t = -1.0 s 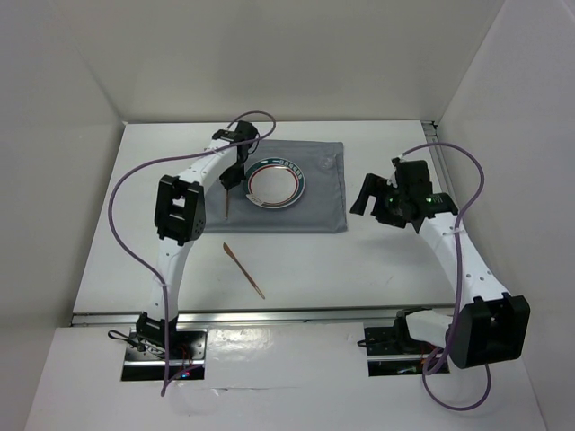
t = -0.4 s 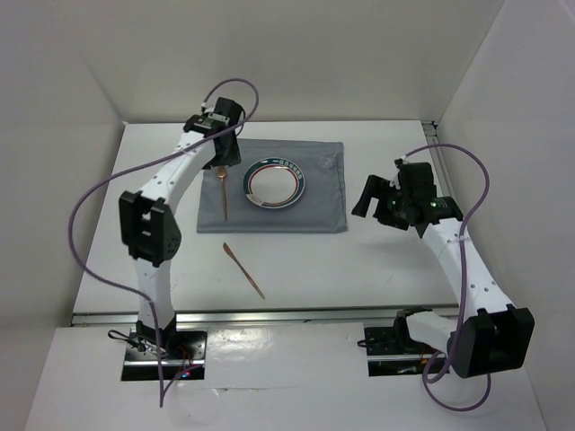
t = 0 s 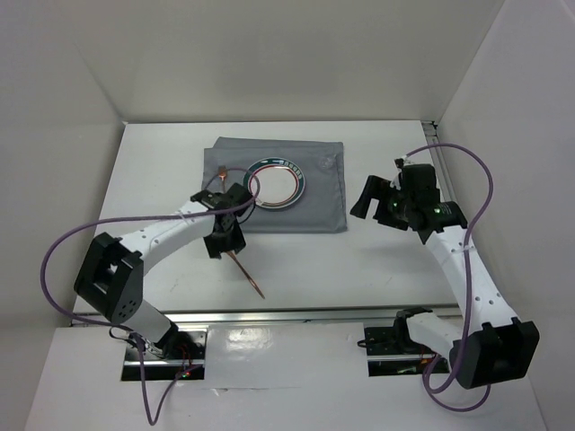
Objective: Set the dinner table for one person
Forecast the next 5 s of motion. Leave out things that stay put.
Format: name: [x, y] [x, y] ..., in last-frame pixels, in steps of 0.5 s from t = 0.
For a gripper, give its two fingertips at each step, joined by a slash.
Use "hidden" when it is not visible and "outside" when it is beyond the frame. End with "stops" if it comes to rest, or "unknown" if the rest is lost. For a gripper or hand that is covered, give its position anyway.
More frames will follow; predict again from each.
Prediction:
copper knife: [243, 270] [243, 270] [243, 270] [239, 269] [294, 223] [314, 205] [322, 195] stops
robot's left gripper: [220, 256]/[235, 250] [235, 271]/[247, 264] [242, 274]/[247, 270] [235, 268]/[235, 268] [298, 217]/[298, 217] [309, 204]/[309, 204] [323, 194]/[323, 194] [323, 195]/[323, 195] [321, 197]/[323, 197] [315, 196]/[329, 192] [303, 181]/[326, 180]
robot's right gripper: [352, 211]/[379, 219] [352, 210]/[380, 218] [352, 212]/[380, 220] [351, 213]/[379, 221] [351, 211]/[378, 219] [356, 218]/[384, 227] [356, 219]/[383, 229] [359, 219]/[387, 228] [360, 219]/[389, 228] [361, 215]/[390, 224] [357, 195]/[386, 206]

